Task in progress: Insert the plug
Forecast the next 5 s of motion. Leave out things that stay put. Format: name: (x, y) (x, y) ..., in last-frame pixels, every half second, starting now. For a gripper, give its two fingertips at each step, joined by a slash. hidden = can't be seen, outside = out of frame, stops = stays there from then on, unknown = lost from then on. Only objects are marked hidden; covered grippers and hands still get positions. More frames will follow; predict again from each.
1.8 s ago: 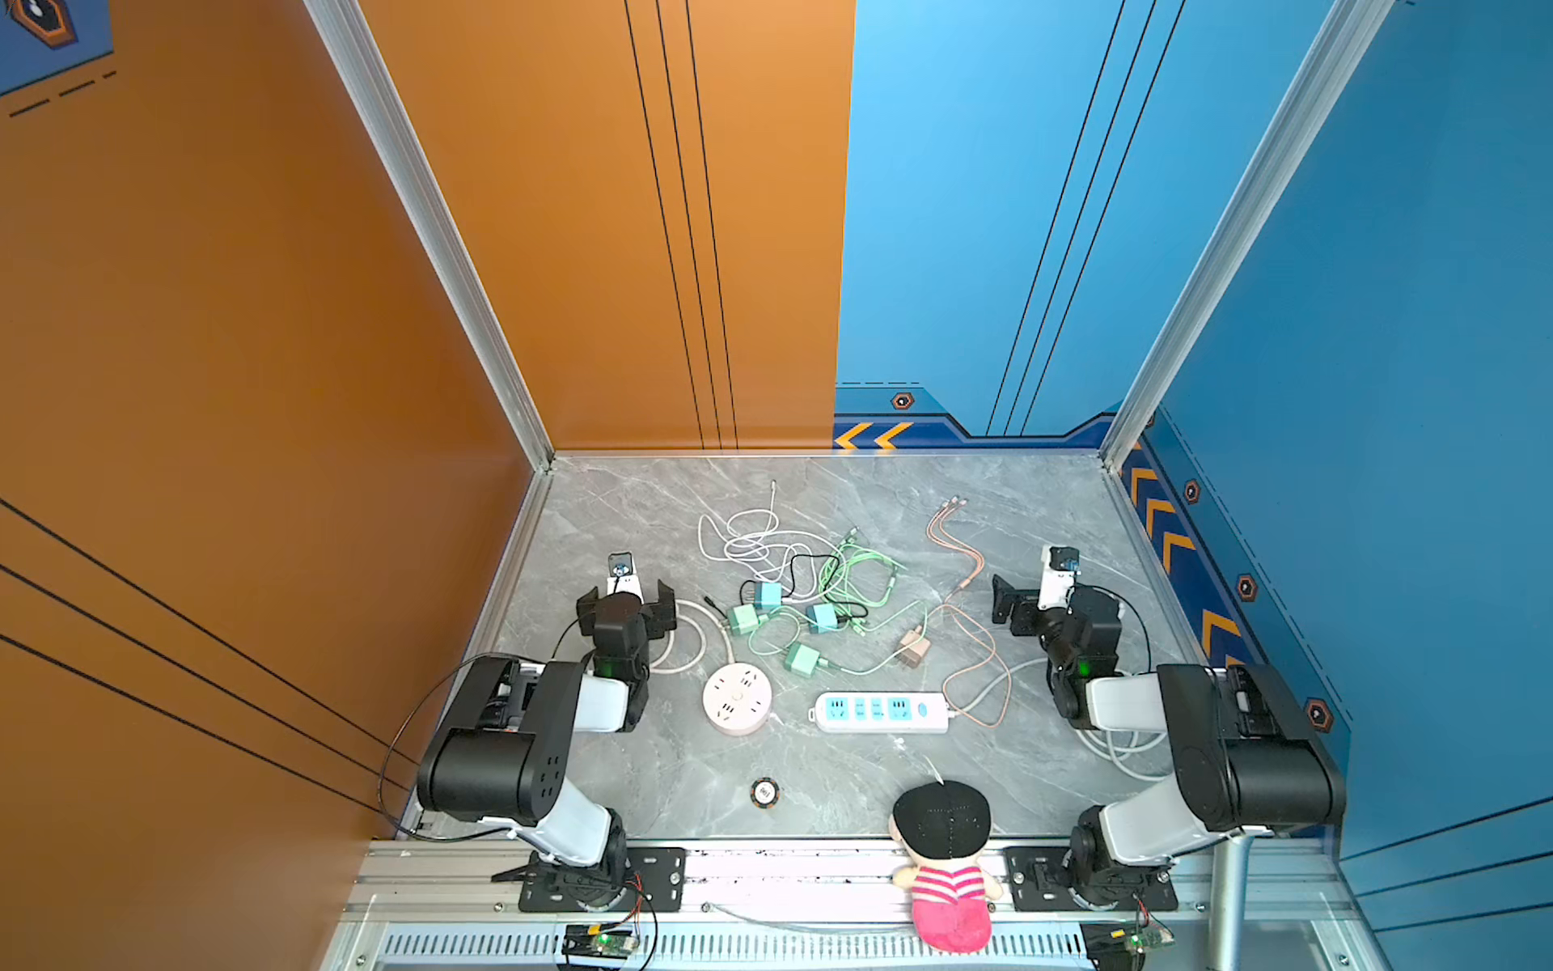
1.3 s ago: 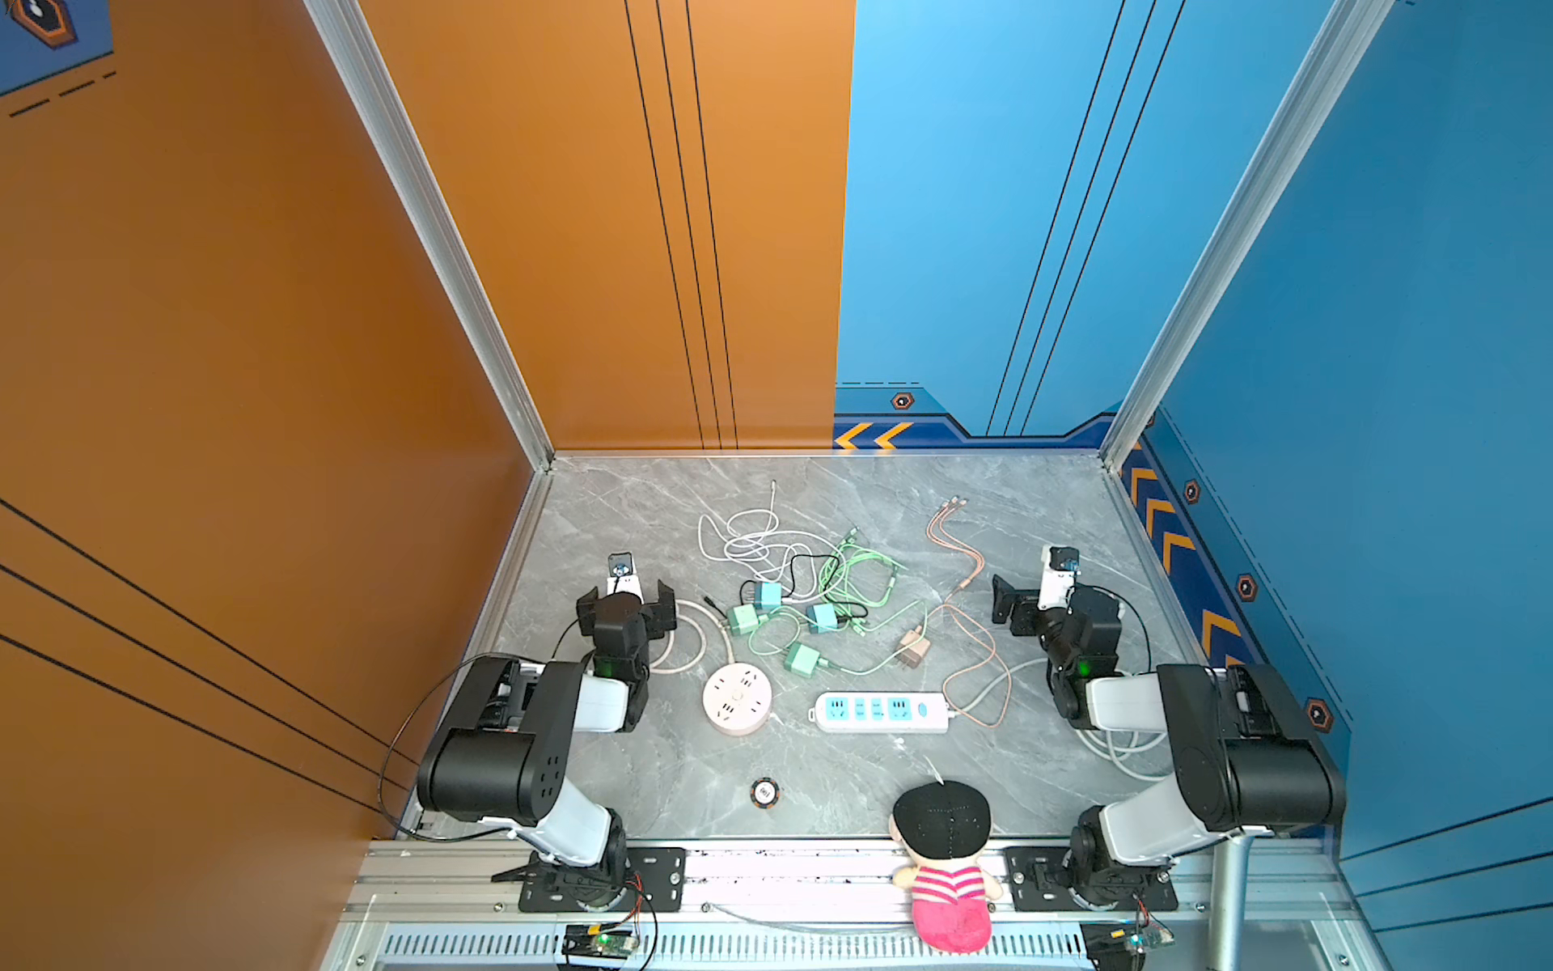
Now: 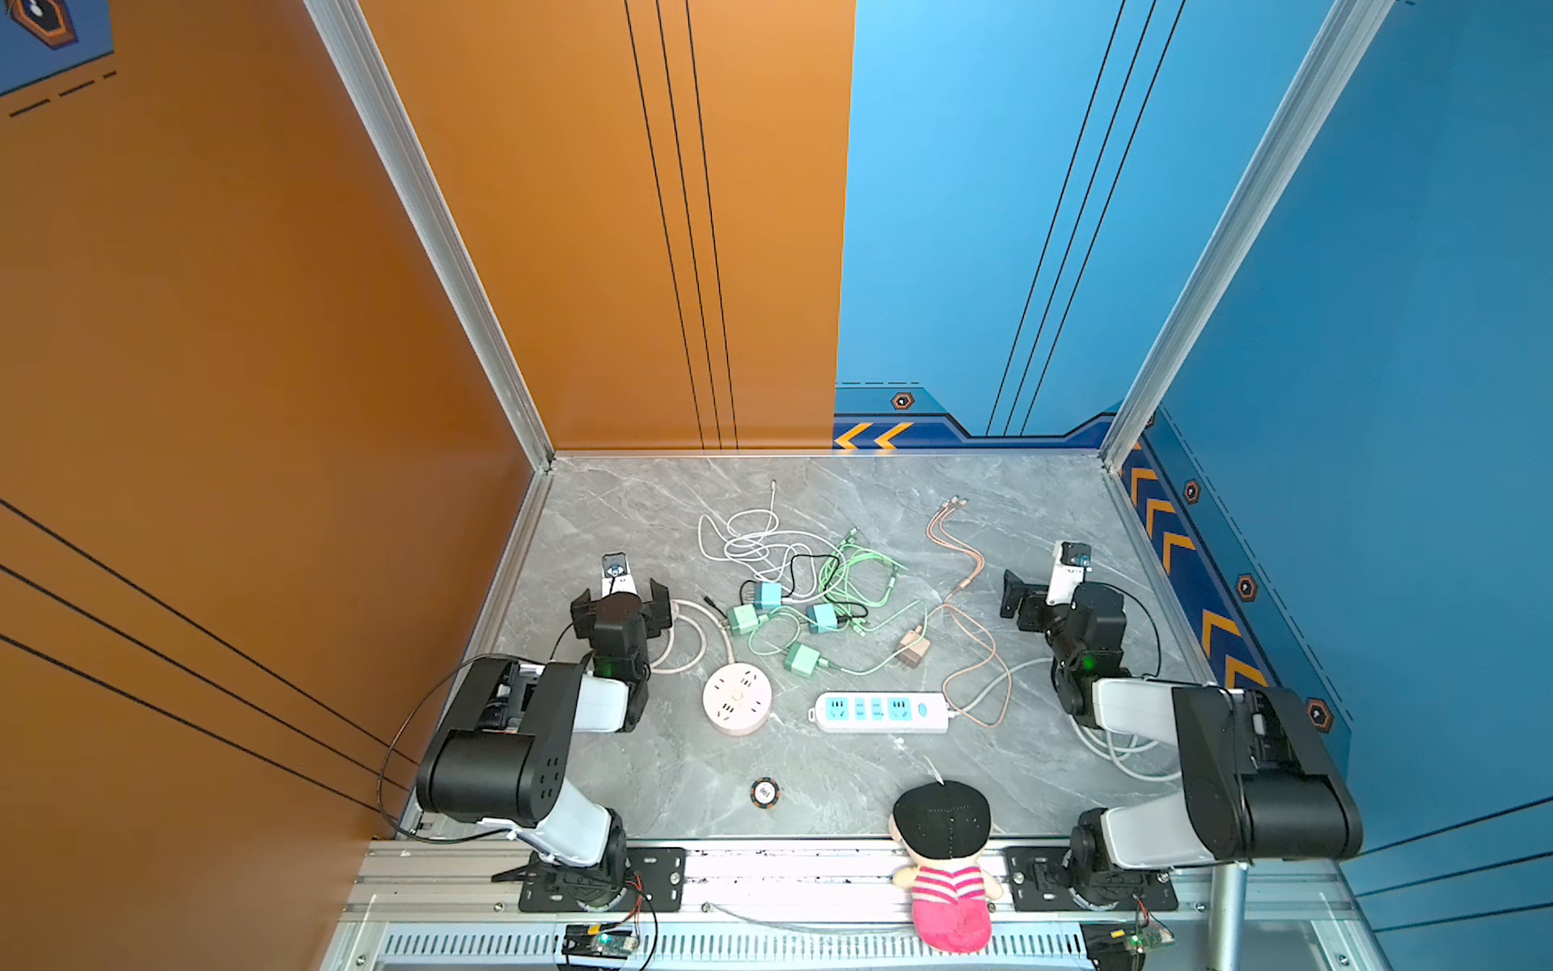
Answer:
robot's left gripper: (592, 592)/(650, 583) (591, 563)/(652, 556) (643, 518)/(707, 518) (674, 535)/(738, 543) (686, 565)/(746, 580) (713, 574)/(761, 599) (716, 592)/(755, 613) (719, 599)/(756, 619) (723, 611)/(757, 631) (732, 614)/(761, 632) (741, 617)/(766, 634)
robot's right gripper: (1008, 574)/(1067, 578) (999, 523)/(1063, 522) (953, 525)/(1016, 515) (905, 536)/(964, 516) (887, 527)/(945, 506) (884, 531)/(940, 512) (883, 535)/(940, 517) (883, 537)/(940, 520) (874, 544)/(929, 529) (857, 545)/(910, 529) (852, 553)/(906, 536)

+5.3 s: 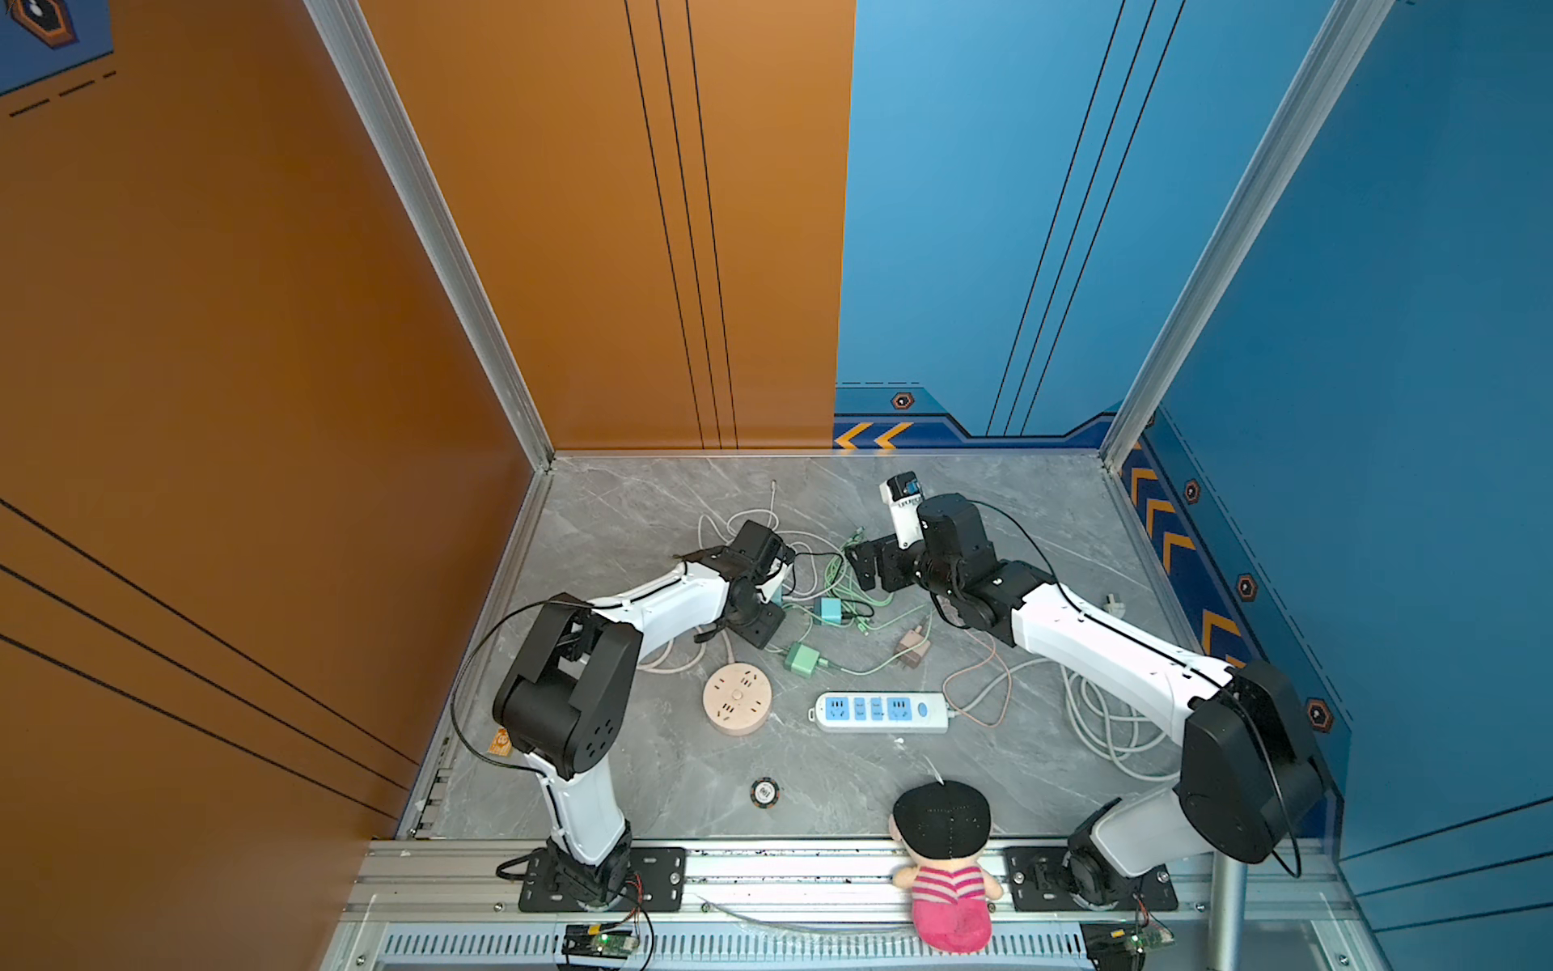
robot's left gripper: (741, 612)/(770, 632) (742, 610)/(768, 628) (746, 618)/(768, 633) (751, 610)/(770, 623) (766, 588)/(786, 603) (762, 588)/(782, 603) (748, 584)/(769, 598) (750, 582)/(772, 596) (753, 587)/(774, 600) stops
robot's right gripper: (847, 551)/(900, 534) (839, 558)/(891, 539) (830, 565)/(881, 546) (821, 574)/(870, 556) (802, 574)/(838, 567) (795, 585)/(822, 583) (819, 573)/(846, 569) (815, 597)/(840, 584) (821, 578)/(834, 572) (837, 560)/(838, 559) (854, 548)/(874, 545)

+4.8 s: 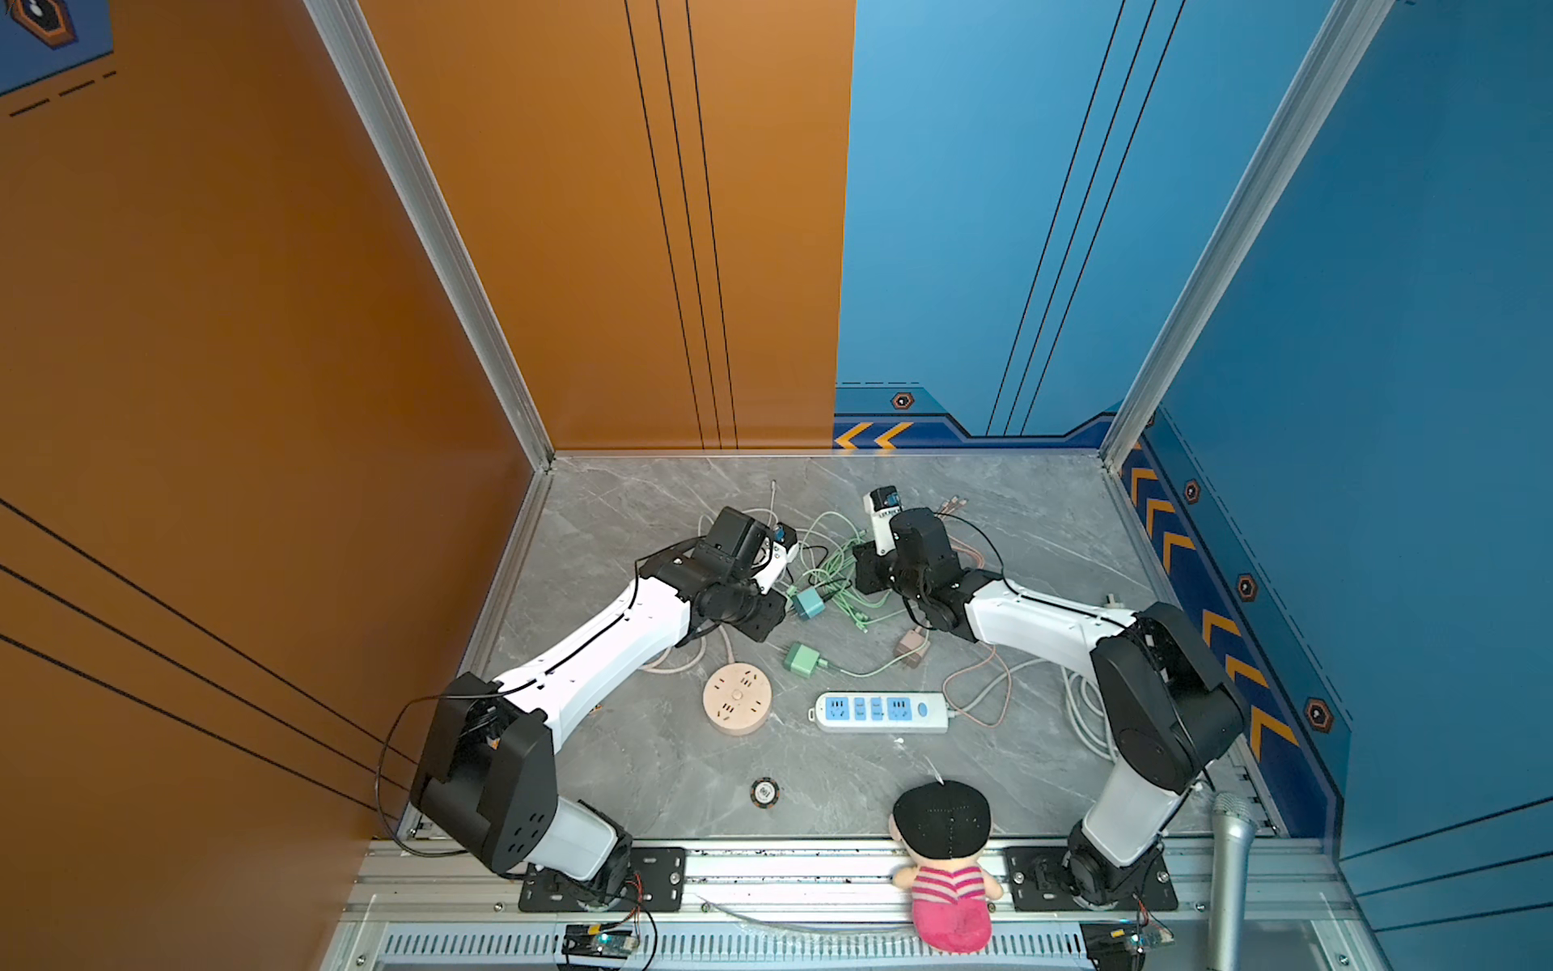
robot's left gripper: (761, 604)/(782, 618) (743, 584)/(765, 596) (738, 579)/(761, 591) (751, 576)/(774, 590) (751, 577)/(773, 590) (757, 578)/(779, 592) (763, 575)/(785, 589) (768, 581)/(790, 596) (770, 587)/(791, 602) stops
robot's right gripper: (856, 549)/(857, 549) (854, 561)/(879, 556) (834, 560)/(856, 553) (802, 586)/(819, 581) (813, 588)/(833, 583) (804, 589)/(821, 582) (791, 576)/(806, 577) (788, 564)/(799, 567) (787, 587)/(800, 585) stops

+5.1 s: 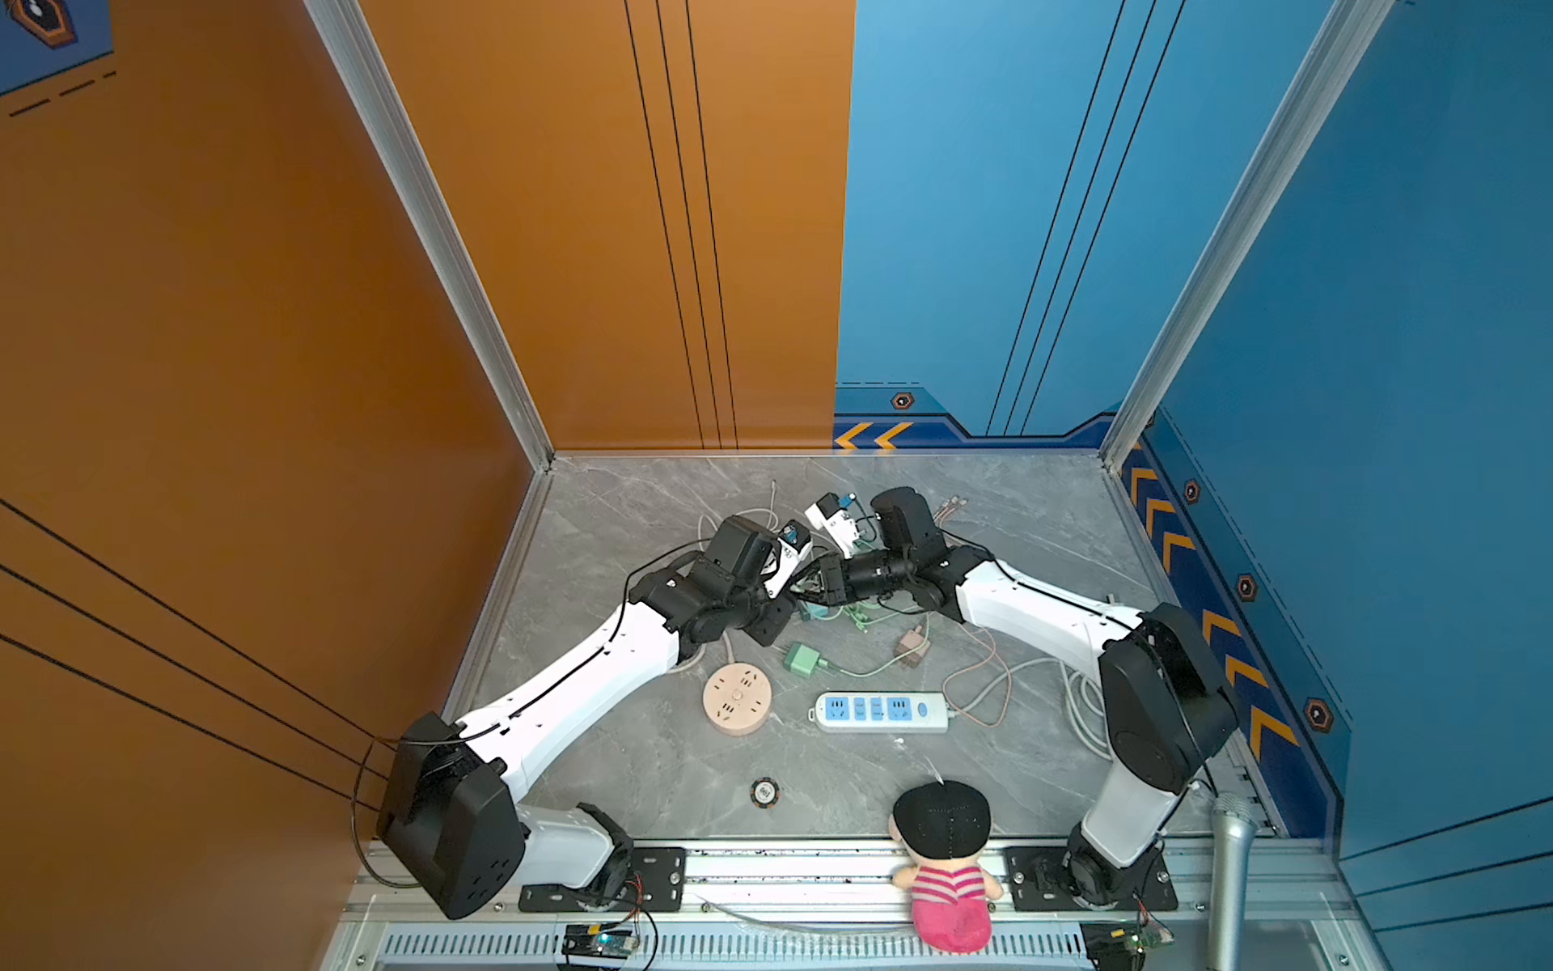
light green plug adapter: hidden hidden (796, 610) (789, 622) (780, 634) (760, 649) (730, 663) (723, 650) (735, 658) hidden hidden
robot's left gripper: (772, 592)/(792, 608) (735, 568)/(790, 601) (674, 576)/(736, 582) (637, 577)/(703, 568) (629, 583)/(695, 573) (605, 584)/(670, 566) (604, 590)/(669, 572) (613, 597)/(666, 581) (655, 631)/(685, 622) (663, 681)/(678, 676) (664, 704)/(671, 702)
robot's right gripper: (783, 591)/(790, 590) (791, 590)/(800, 589) (794, 610)/(804, 604) (782, 624)/(793, 614) (777, 638)/(787, 627) (760, 654)/(769, 641) (734, 675)/(733, 659) (722, 650)/(719, 635) (752, 661)/(754, 646) (765, 677)/(776, 666) (764, 687)/(779, 680)

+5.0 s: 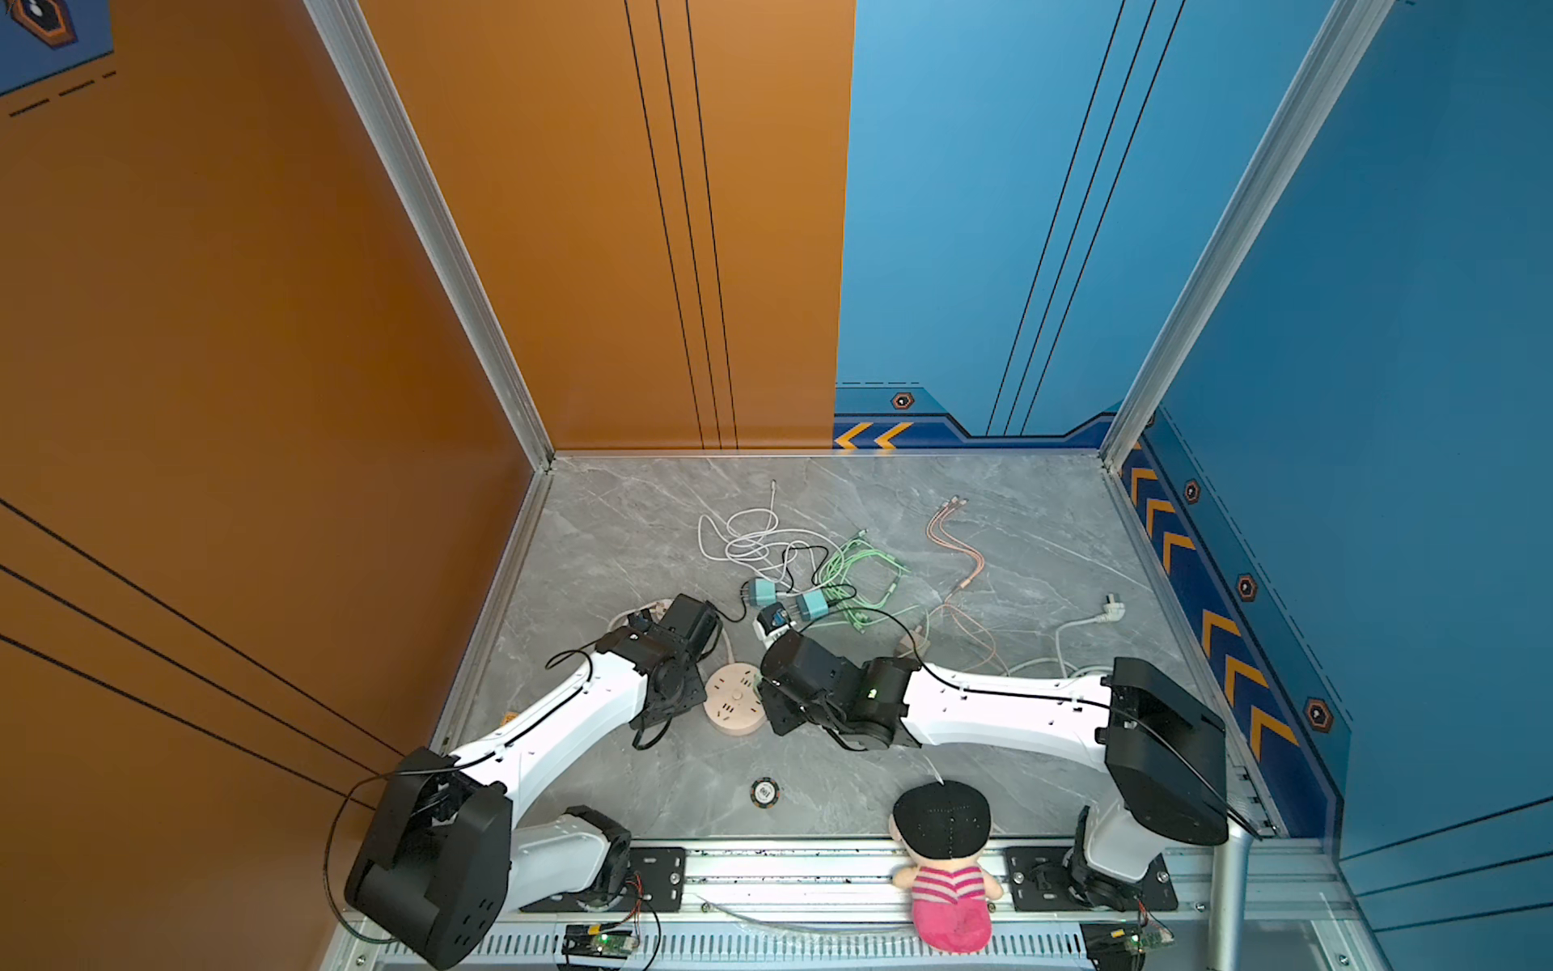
robot's left gripper: (664, 703)/(671, 700) (679, 688)/(683, 686) (711, 697)/(714, 695) (713, 700)/(718, 698) (688, 692)/(697, 689) (683, 693)/(693, 689) stops

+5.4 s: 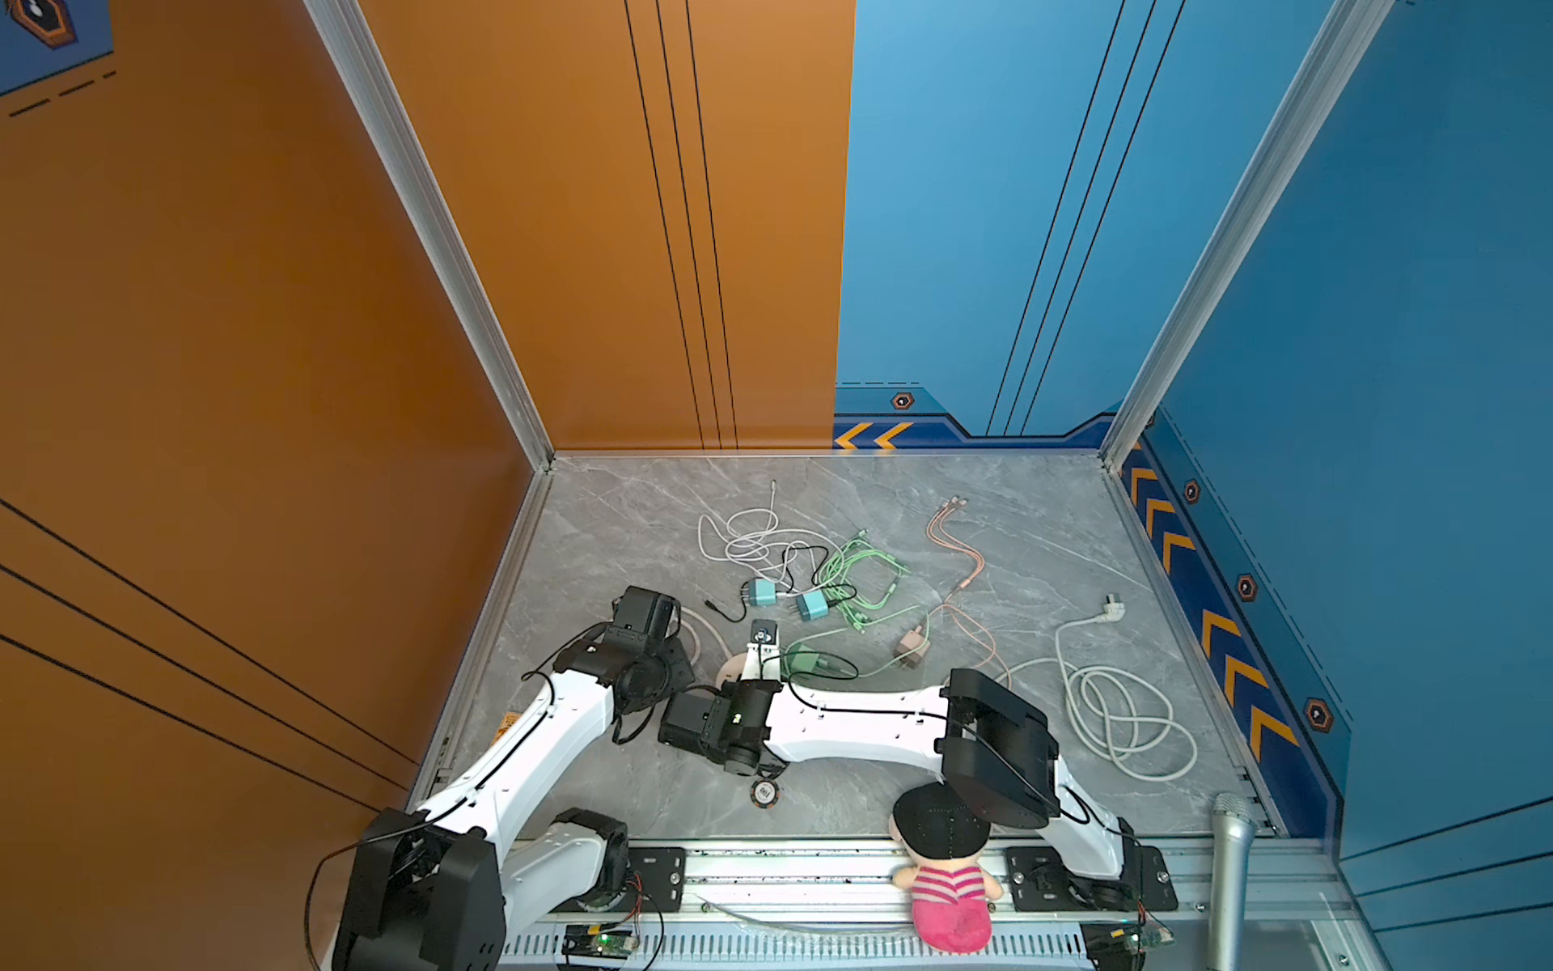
robot's left gripper: (666, 680)/(676, 674) (667, 679)/(678, 674) (672, 680)/(682, 675) (672, 678)/(681, 673) (676, 679)/(685, 674) (682, 677)/(691, 672) (681, 673)/(694, 667) (678, 670)/(696, 661) (677, 659)/(701, 647) (683, 613)/(714, 602) (714, 576)/(744, 573)
robot's right gripper: (762, 681)/(778, 683) (760, 680)/(777, 680) (762, 684)/(778, 685) (757, 682)/(774, 682) (759, 682)/(775, 682) (755, 678)/(771, 677) (751, 675)/(769, 673) (747, 686)/(771, 681) (732, 684)/(762, 674) (770, 682)/(801, 669) (878, 562)/(911, 565)

